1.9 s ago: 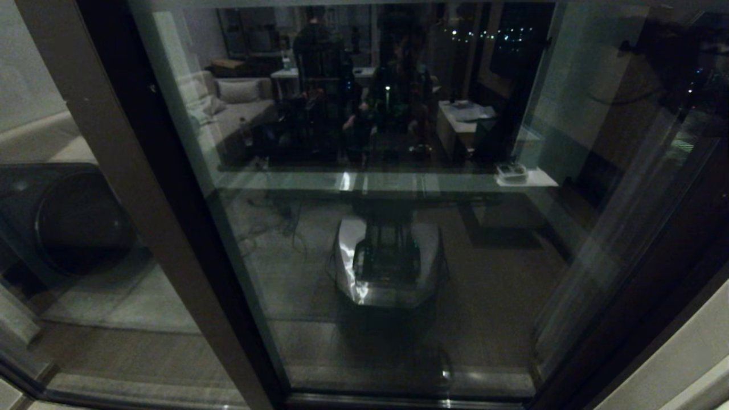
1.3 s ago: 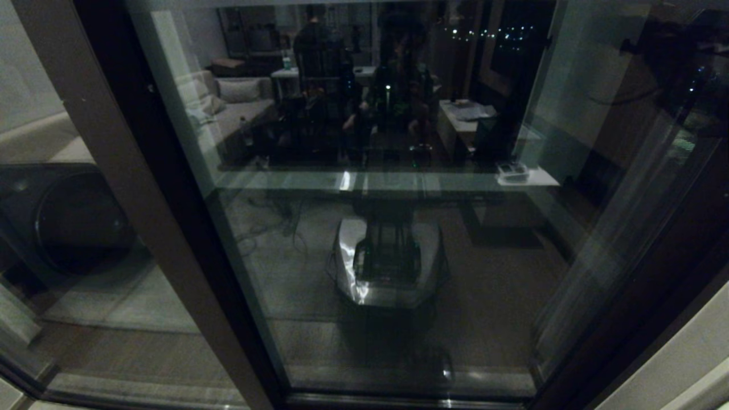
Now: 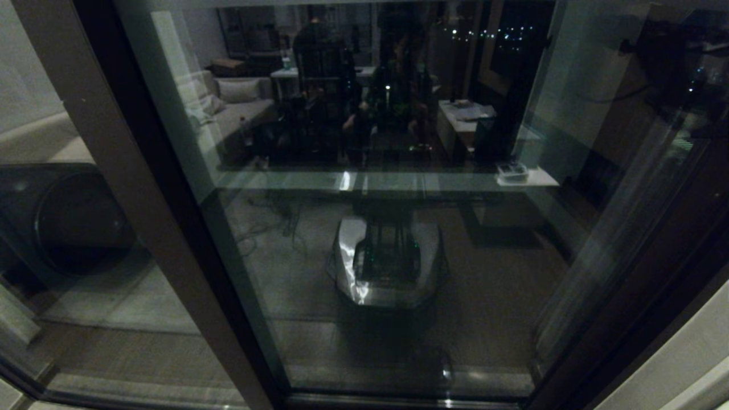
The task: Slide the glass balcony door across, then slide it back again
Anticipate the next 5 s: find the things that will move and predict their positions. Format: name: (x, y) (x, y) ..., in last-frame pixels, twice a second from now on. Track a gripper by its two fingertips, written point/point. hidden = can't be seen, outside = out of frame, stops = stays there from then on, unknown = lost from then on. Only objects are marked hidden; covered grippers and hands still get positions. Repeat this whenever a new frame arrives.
robot's right gripper: (697, 126)/(698, 126) (688, 125)/(689, 125) (683, 126)/(684, 126) (682, 125)/(684, 126) (700, 130)/(702, 130) outside outside outside outside outside outside

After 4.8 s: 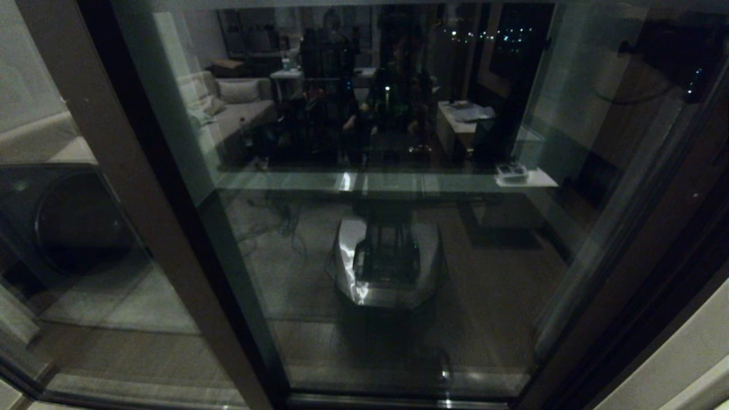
sliding glass balcony door: (412, 194) (409, 194) (405, 194) (397, 194) (385, 194) (374, 194) (364, 194) (357, 194) (350, 194) (342, 194) (334, 194)
robot's right gripper: outside (717, 112)/(719, 112) (713, 110)/(715, 110) (701, 110)/(703, 110) (689, 109)/(691, 110) (676, 107)/(678, 107) (663, 107)/(665, 107) (654, 107)/(656, 107) (643, 108)/(645, 108) (633, 107)/(635, 107) (620, 105)/(622, 106)

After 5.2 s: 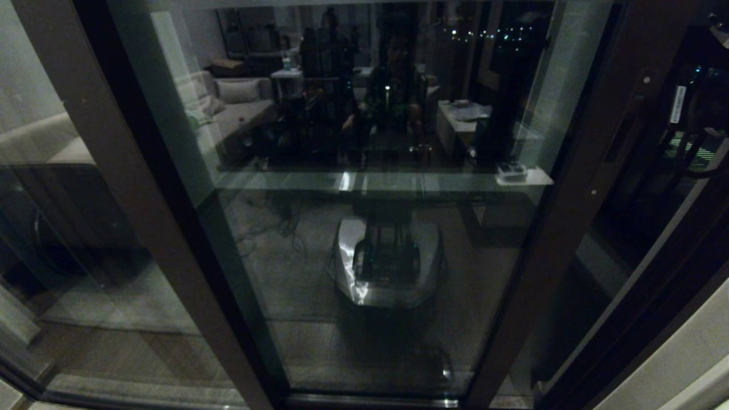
sliding glass balcony door: (330, 194) (320, 194) (310, 194) (300, 194) (292, 194) (289, 194) (289, 194) (289, 194) (288, 194) (279, 194) (263, 194)
robot's right gripper: (615, 105)/(617, 105) (602, 104)/(604, 105) (588, 104)/(590, 104) (573, 105)/(575, 105) (548, 103)/(550, 103) (543, 107)/(545, 107) (616, 120)/(618, 120) (605, 100)/(607, 100) (563, 99)/(565, 99) (533, 101)/(535, 101) (516, 104)/(518, 104)

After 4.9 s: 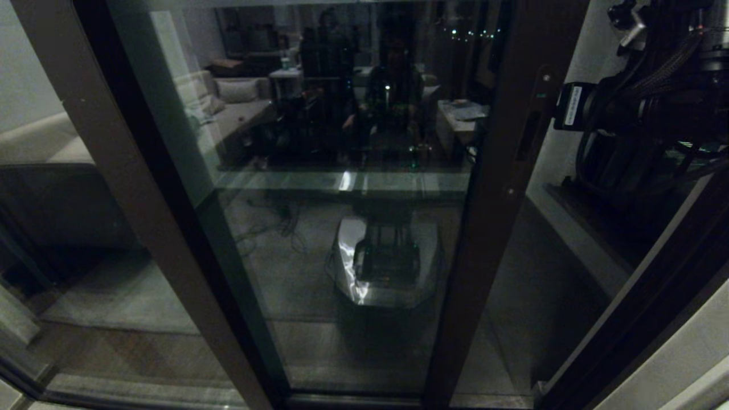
sliding glass balcony door: (268, 194) (250, 194) (244, 194) (241, 194) (240, 194) (231, 194) (219, 194) (212, 194) (207, 194) (201, 194) (193, 194)
robot's right gripper: (520, 102)/(522, 103) (507, 107)/(509, 107) (492, 113)/(494, 113) (477, 113)/(479, 114) (466, 114)/(468, 114) (456, 112)/(458, 112) (446, 115)/(448, 115) (430, 122)/(432, 122) (419, 127)/(420, 127) (412, 131)/(414, 131) (401, 135)/(403, 135)

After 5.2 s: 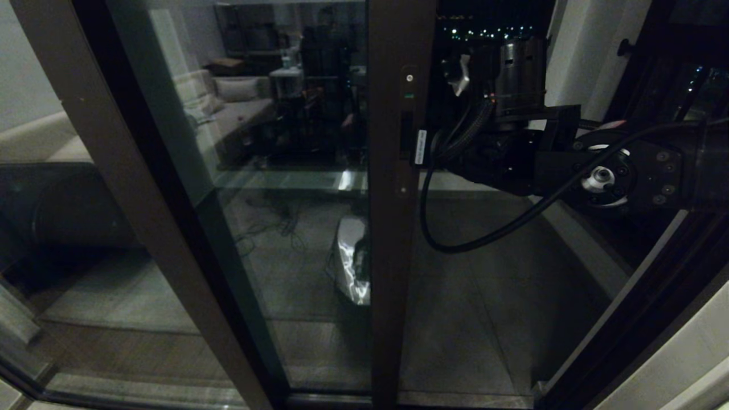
robot's right gripper: (396, 135)/(397, 135) (389, 133)/(391, 133) (482, 151)/(485, 151) outside outside outside outside stops

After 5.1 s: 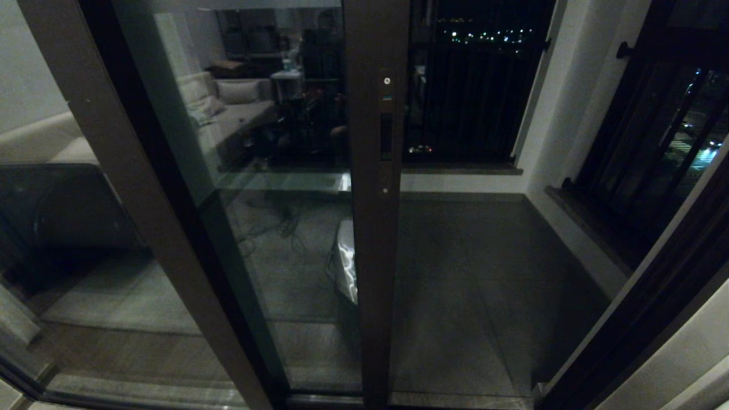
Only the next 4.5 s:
robot's left gripper: outside outside outside outside (268, 63)/(271, 63) (439, 55)/(442, 55) (480, 106)/(482, 106) (437, 116)/(439, 116) (422, 116)/(424, 116) (415, 120)/(417, 120)

